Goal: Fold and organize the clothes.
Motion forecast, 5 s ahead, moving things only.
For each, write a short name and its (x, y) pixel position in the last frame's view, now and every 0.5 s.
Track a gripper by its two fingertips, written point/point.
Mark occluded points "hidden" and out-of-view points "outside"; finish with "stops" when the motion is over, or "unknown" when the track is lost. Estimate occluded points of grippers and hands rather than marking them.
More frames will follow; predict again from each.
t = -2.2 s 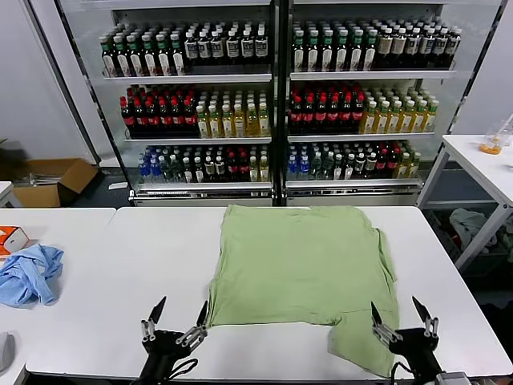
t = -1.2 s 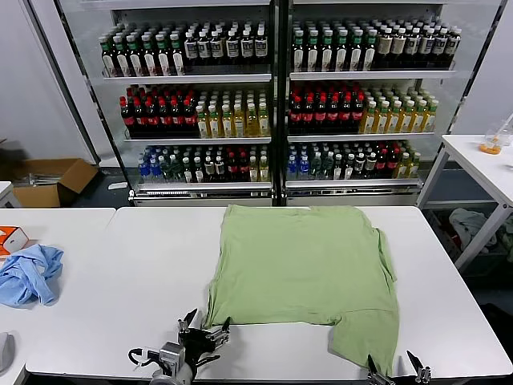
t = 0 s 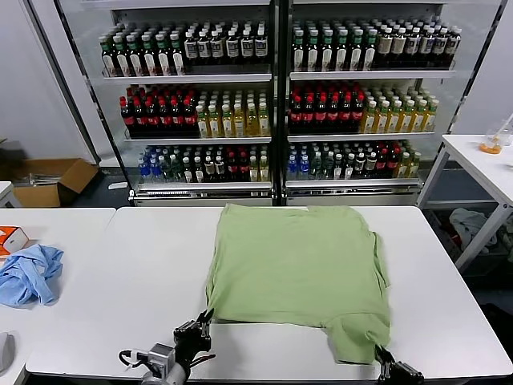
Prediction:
green polo shirt: (302, 273) (295, 264) (293, 253) (292, 250) (291, 249) (289, 249) (289, 249) (289, 249) (289, 250) (287, 254) (281, 260)
robot's left gripper: (208, 308)/(211, 309) (196, 300)/(199, 301) (196, 287)/(199, 288) (205, 265)/(207, 266) (210, 250)/(212, 251) (203, 251)/(216, 254) (188, 262)/(215, 268) (195, 270)/(211, 274) (204, 277)/(207, 277) (204, 284)/(207, 284) (194, 295)/(196, 296)
robot's right gripper: (384, 336)/(381, 336) (396, 291)/(393, 292) (392, 256)/(389, 256) (387, 240)/(385, 240) (379, 240)/(377, 240) (384, 243)/(364, 250) (400, 267)/(367, 273) (378, 283)/(365, 284) (371, 286)/(369, 286) (375, 290)/(373, 291) (385, 289)/(374, 290)

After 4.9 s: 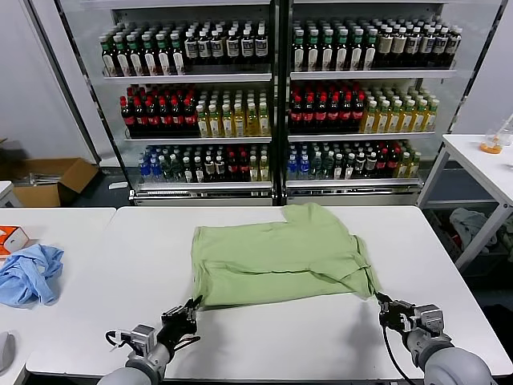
green polo shirt: (283, 260) (276, 261) (270, 262) (269, 268) (271, 282) (272, 293) stops
robot's left gripper: (198, 295)/(200, 295) (188, 298)/(190, 299) (184, 299)/(186, 300) (180, 299)/(182, 299) (171, 307)/(174, 307) (159, 322)/(166, 324) (135, 295)/(164, 300) (149, 262)/(179, 267) (165, 247)/(192, 251) (173, 246)/(198, 249) (185, 250)/(200, 251)
robot's right gripper: (384, 292)/(378, 293) (377, 285)/(353, 288) (364, 288)/(347, 291) (355, 299)/(352, 300) (362, 322)/(359, 323) (377, 321)/(361, 326) (377, 273)/(345, 282) (356, 235)/(327, 241) (339, 218)/(313, 223) (330, 227)/(305, 230) (323, 235)/(310, 236)

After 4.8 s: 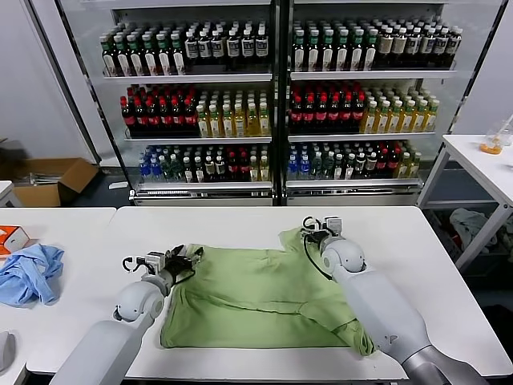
green polo shirt: (271, 294) (272, 296) (272, 296) (273, 296) (273, 304) (271, 314) (271, 316) (271, 315) (262, 314) (216, 310) (170, 306)
robot's left gripper: (182, 248)/(201, 250) (192, 254)/(197, 255) (190, 252)/(192, 252) (186, 249)/(188, 249) (184, 268)/(185, 268) (180, 288)/(182, 289) (173, 289)/(187, 292) (167, 298)/(197, 304) (176, 306)/(189, 308) (164, 309)/(166, 309) (85, 289)/(87, 289)
robot's right gripper: (326, 232)/(308, 233) (316, 239)/(313, 239) (317, 232)/(315, 232) (333, 227)/(331, 227) (353, 249)/(351, 250) (364, 280)/(362, 281) (374, 289)/(354, 291) (385, 293)/(351, 297) (386, 295)/(352, 298) (388, 290)/(354, 293) (387, 281)/(353, 285)

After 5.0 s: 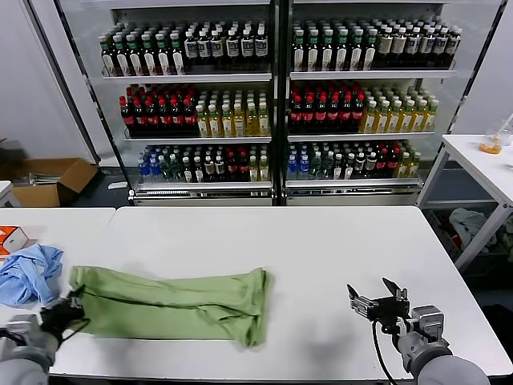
green polo shirt: (170, 306) (194, 303) (213, 303) (213, 306) (213, 306) (213, 306) (215, 306) (216, 306) (212, 305) (114, 279) (118, 285)
robot's left gripper: (85, 289)/(87, 289) (129, 262)/(130, 261) (208, 270)/(210, 270) (239, 282)/(248, 281) (194, 282)/(219, 282) (152, 290)/(180, 286) (162, 301)/(189, 298) (175, 299)/(185, 297) (175, 295)/(176, 294) (92, 261)/(93, 261) (102, 251)/(104, 251)
robot's right gripper: (387, 281)/(353, 285) (381, 276)/(347, 281) (377, 275)/(344, 281) (376, 274)/(344, 279) (373, 274)/(341, 279) (374, 274)/(341, 279) (378, 275)/(345, 279) (381, 277)/(347, 281) (382, 276)/(348, 280) (376, 271)/(342, 276) (373, 273)/(339, 277)

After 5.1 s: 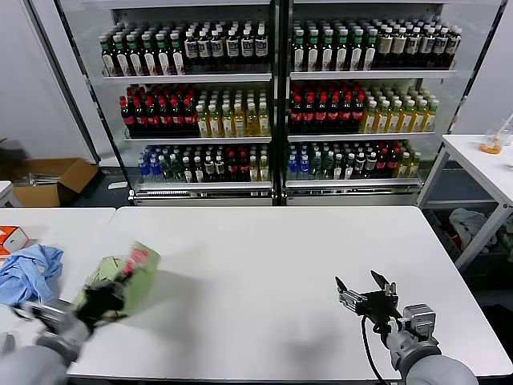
green polo shirt: (119, 286) (162, 292) (192, 291) (198, 292) (197, 292) (196, 292) (204, 289) (239, 280) (267, 274) stops
robot's left gripper: (122, 264)/(124, 264) (195, 287)/(198, 288) (231, 274)/(240, 278) (207, 260)/(232, 265) (135, 264)/(166, 261) (115, 271)/(148, 266) (113, 272)/(146, 267) (119, 273)/(151, 269) (126, 272)/(157, 268) (125, 266)/(159, 264) (131, 265)/(165, 265)
robot's right gripper: (375, 273)/(341, 277) (376, 278)/(341, 282) (371, 276)/(337, 282) (338, 273)/(307, 278) (275, 270)/(246, 275) (248, 274)/(229, 278) (242, 269)/(240, 269) (275, 257)/(273, 258) (311, 243)/(303, 245) (356, 231)/(328, 237) (393, 252)/(357, 255)

